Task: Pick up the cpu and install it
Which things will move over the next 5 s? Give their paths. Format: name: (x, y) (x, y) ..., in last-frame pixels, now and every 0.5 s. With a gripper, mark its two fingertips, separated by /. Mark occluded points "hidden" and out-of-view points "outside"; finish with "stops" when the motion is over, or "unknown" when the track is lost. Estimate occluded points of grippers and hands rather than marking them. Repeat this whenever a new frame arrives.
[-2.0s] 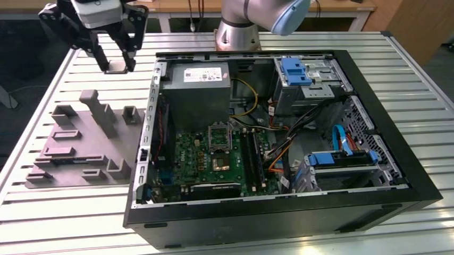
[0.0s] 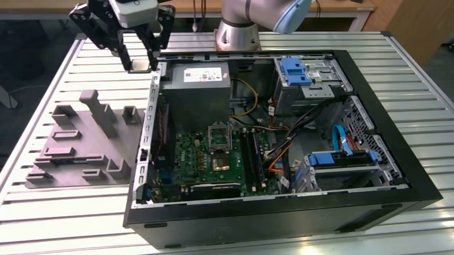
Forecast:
square silver CPU: (140, 66) (140, 66) (140, 66) (140, 66) (140, 66) (141, 66) (144, 66) (148, 66) stops
gripper: (155, 72)/(132, 73) (154, 72)/(132, 73) (154, 72)/(132, 73) (154, 72)/(131, 73) (154, 72)/(131, 73) (155, 72)/(132, 73) (160, 72)/(137, 72) (162, 73)/(139, 73) stops

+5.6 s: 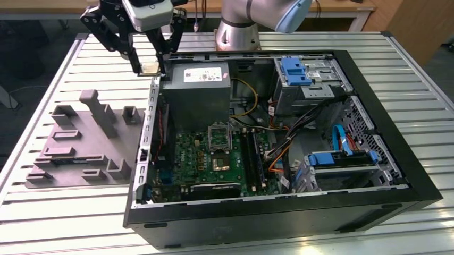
square silver CPU: (150, 69) (153, 69) (155, 69) (157, 69) (159, 69) (163, 71) (171, 71) (181, 72) (194, 72) (208, 72) (214, 72)
gripper: (164, 75)/(141, 75) (164, 75)/(142, 76) (165, 75)/(142, 76) (167, 75)/(145, 76) (175, 75)/(152, 75) (177, 78)/(155, 78) (185, 78)/(163, 78) (197, 77)/(175, 78) (210, 77)/(188, 77) (222, 76)/(200, 77) (235, 76)/(213, 76)

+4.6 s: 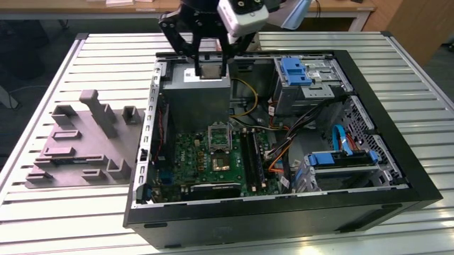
square silver CPU: (211, 72) (215, 72) (220, 72) (225, 72) (225, 73) (224, 76) (225, 81) (225, 86) (225, 91) (225, 95) (225, 99)
gripper: (225, 76)/(203, 76) (236, 75)/(215, 76) (237, 75)/(215, 76) (237, 76)/(215, 76) (237, 76)/(215, 77) (238, 81)/(216, 81) (237, 86)/(216, 86) (237, 91)/(216, 92) (237, 96)/(216, 96) (237, 99)/(216, 100) (237, 103)/(216, 104)

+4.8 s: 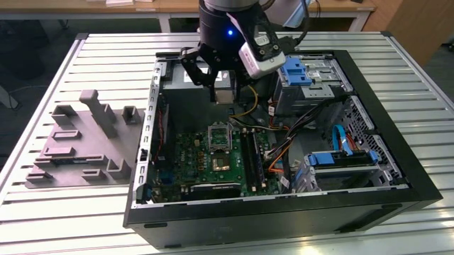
square silver CPU: (225, 97) (224, 103) (224, 108) (223, 112) (223, 118) (223, 122) (223, 126) (223, 129) (223, 132) (223, 136) (222, 139)
gripper: (237, 101)/(216, 102) (237, 107)/(217, 108) (237, 113)/(217, 114) (236, 116)/(216, 117) (236, 124)/(216, 125) (236, 127)/(216, 128) (236, 130)/(216, 132) (236, 133)/(216, 135) (236, 137)/(217, 139) (236, 140)/(217, 141) (235, 143)/(217, 144)

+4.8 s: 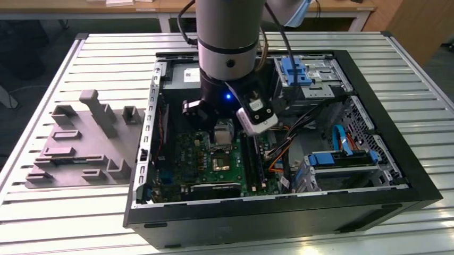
square silver CPU: (223, 137) (222, 141) (221, 143) (221, 145) (221, 146) (221, 149) (221, 151) (221, 155) (221, 157) stops
gripper: (236, 141)/(217, 143) (234, 144)/(216, 145) (234, 146)/(216, 147) (234, 149)/(216, 150) (234, 150)/(216, 151) (234, 152)/(216, 153) (234, 155)/(217, 156) (234, 158)/(217, 159) (234, 160)/(217, 162) stops

